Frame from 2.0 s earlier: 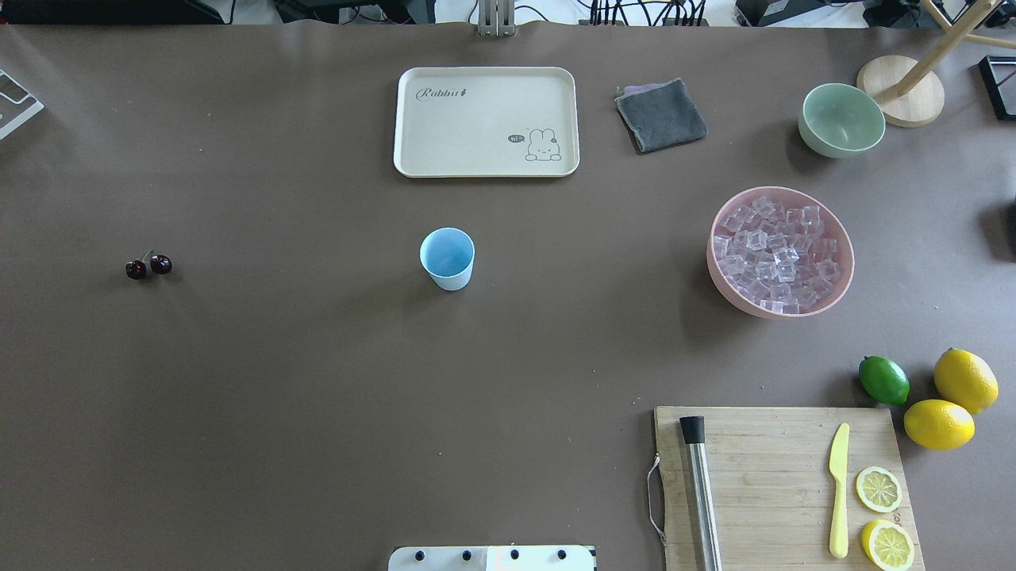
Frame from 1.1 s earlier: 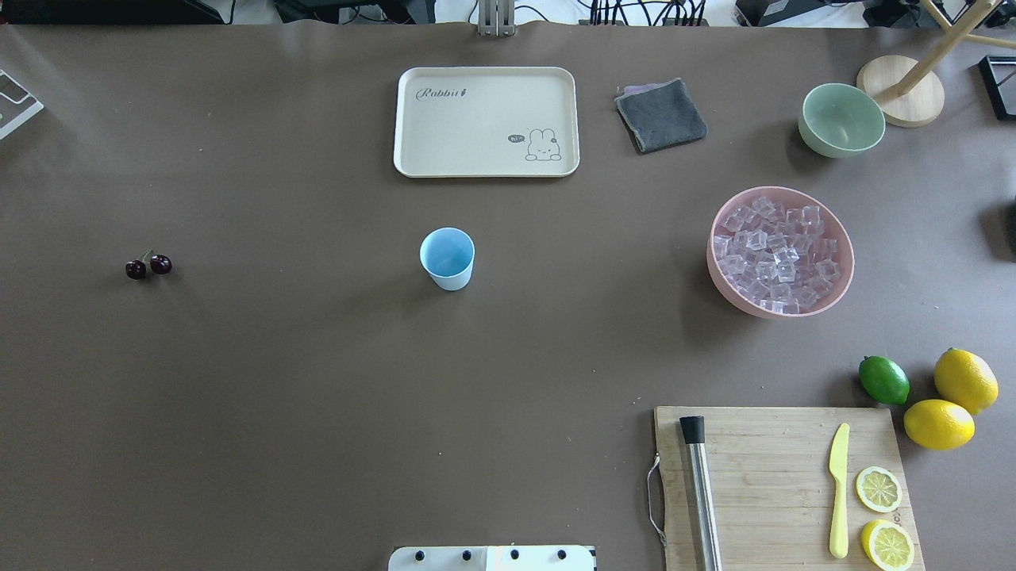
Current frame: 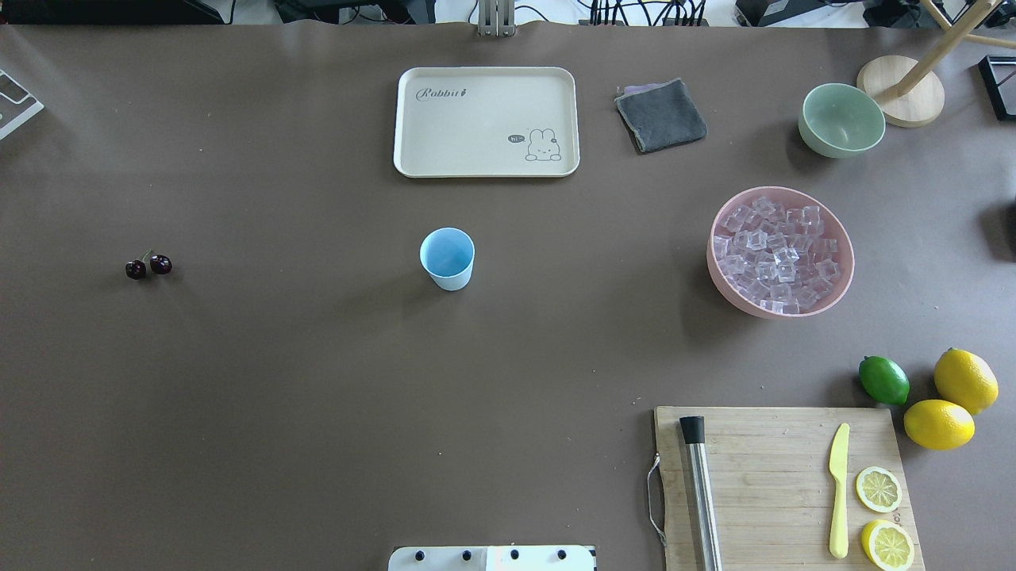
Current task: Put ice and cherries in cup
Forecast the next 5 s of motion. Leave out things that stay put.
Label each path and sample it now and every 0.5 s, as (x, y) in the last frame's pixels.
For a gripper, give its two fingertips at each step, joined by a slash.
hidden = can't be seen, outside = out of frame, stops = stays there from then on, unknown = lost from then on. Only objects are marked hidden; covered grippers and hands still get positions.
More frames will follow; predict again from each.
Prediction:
robot's right gripper: outside (980, 131)/outside (855, 143)/(917, 136) (764, 208)/(824, 198) (741, 249)/(799, 235) (743, 255)/(801, 238) (751, 259)/(806, 243) (753, 259)/(800, 246) (765, 259)/(781, 255) (768, 258)/(785, 254) (772, 239)/(788, 236)

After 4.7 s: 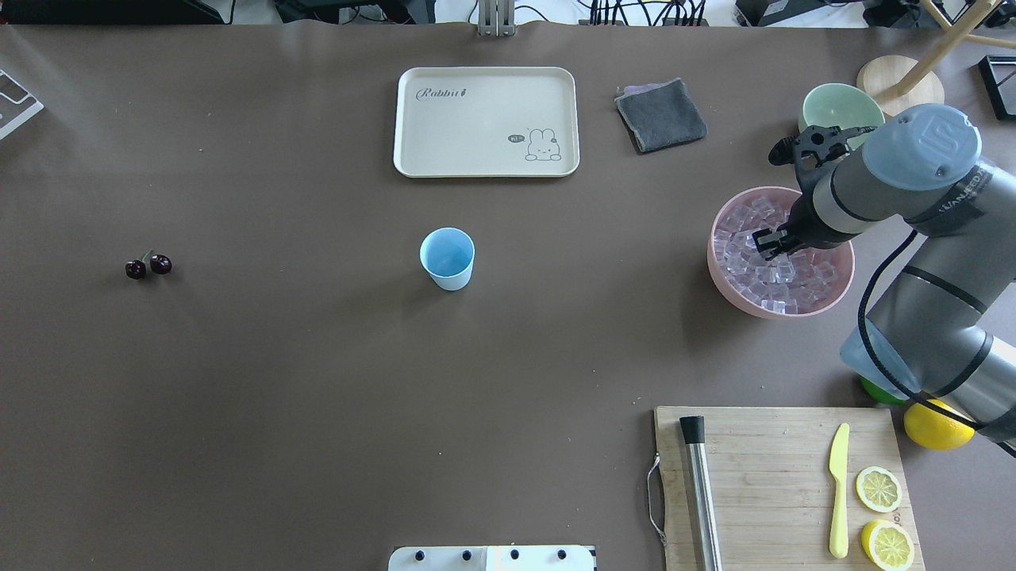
clear ice cube: (775, 255) (780, 225) (713, 198) (597, 218) (501, 233) (464, 234) (449, 244) (451, 260) stops
robot's right gripper: (767, 253)/(783, 248) (771, 223)/(789, 220) (702, 197)/(720, 194) (576, 215)/(594, 214) (486, 225)/(504, 225) (448, 224)/(466, 223) (433, 229)/(451, 228) (411, 225)/(470, 221) (490, 192)/(549, 192) (645, 183)/(701, 181) (767, 209)/(824, 207)

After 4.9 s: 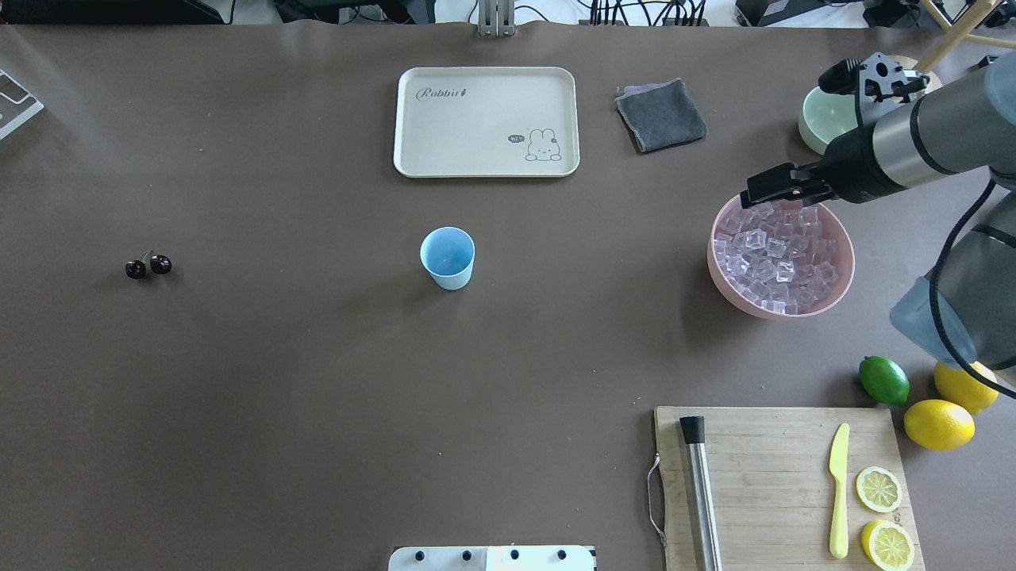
clear ice cube: (779, 276) (779, 276) (779, 276) (779, 276) (779, 276) (779, 277) (778, 279) (727, 250) (676, 221) (599, 205) (511, 224)
robot's right gripper: (744, 201)/(800, 199) (806, 227)/(865, 225) (778, 243)/(835, 238) (765, 264)/(812, 257) (768, 276)/(809, 269) (769, 280)/(806, 274) (774, 281)/(795, 278) (783, 267)/(797, 265) (717, 217)/(732, 215) (603, 212)/(618, 210) (516, 228)/(532, 226)

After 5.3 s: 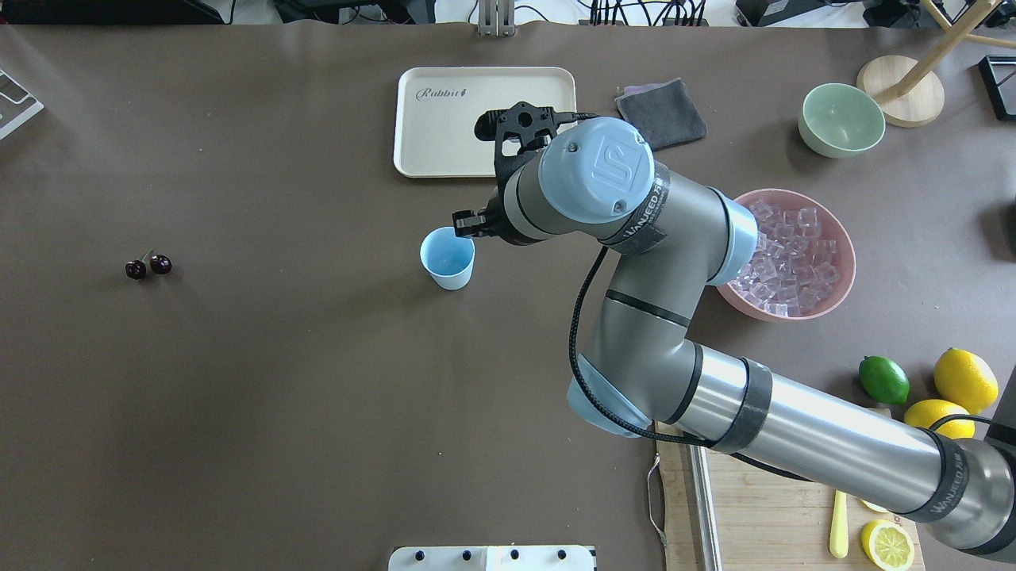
clear ice cube: (468, 230) (440, 246) (432, 258) (450, 261) stops
robot's right gripper: (482, 229)/(497, 227) (454, 243)/(469, 240) (440, 254)/(464, 250) (431, 236)/(493, 226) (572, 203)/(630, 196) (698, 212)/(757, 206) (766, 228)/(828, 223) (761, 246)/(821, 240) (754, 263)/(809, 257) (748, 274)/(796, 268) (754, 275)/(783, 271)

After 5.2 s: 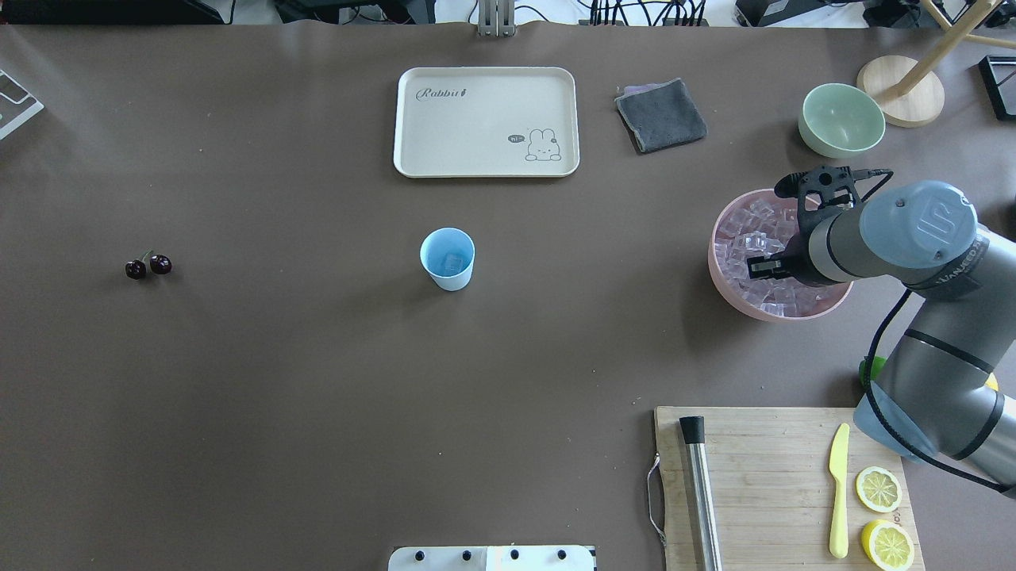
clear ice cube: (765, 274) (774, 263) (760, 233) (669, 204) (556, 214) (481, 226) (461, 241) (443, 255) stops
robot's left gripper: outside outside outside outside outside outside outside outside outside outside outside/(61, 122)
robot's right gripper: (758, 272)/(781, 269) (763, 262)/(785, 259) (760, 230)/(783, 229) (654, 203)/(677, 201) (542, 212)/(565, 207) (464, 219)/(488, 213) (433, 222)/(455, 216) (417, 238)/(461, 225) (443, 207)/(501, 193) (584, 124)/(641, 123) (778, 61)/(833, 65)

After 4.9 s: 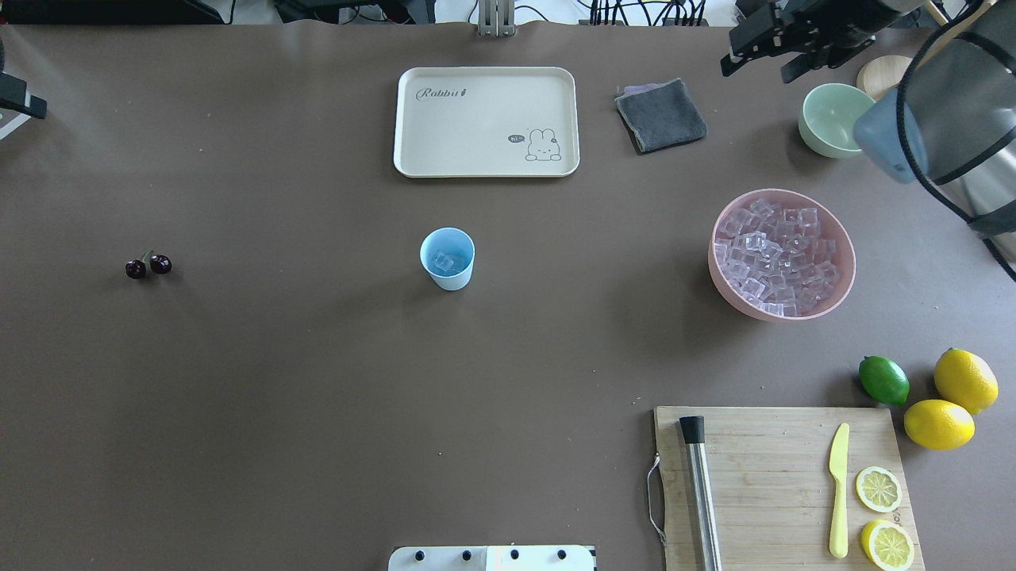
pair of dark cherries: (149, 265) (149, 265) (149, 265) (149, 265) (149, 265) (149, 265) (153, 265) (165, 264) (176, 251) (220, 209) (307, 169)
robot's left gripper: outside/(43, 111) (23, 142)/(84, 149) (42, 172)/(97, 184) (97, 212)/(146, 230) (130, 240)/(175, 261) (127, 248)/(169, 270) (134, 259)/(171, 279) (154, 270)/(168, 278) (155, 250)/(167, 257) (194, 182)/(208, 188) (276, 137)/(291, 141)
robot's right gripper: (727, 71)/(783, 76) (884, 71)/(937, 68) (951, 113)/(1005, 103) (959, 122)/(1014, 111) (961, 117)/outside (967, 115)/outside (970, 116)/outside (972, 113)/outside (972, 114)/outside (976, 122)/outside (991, 152)/outside

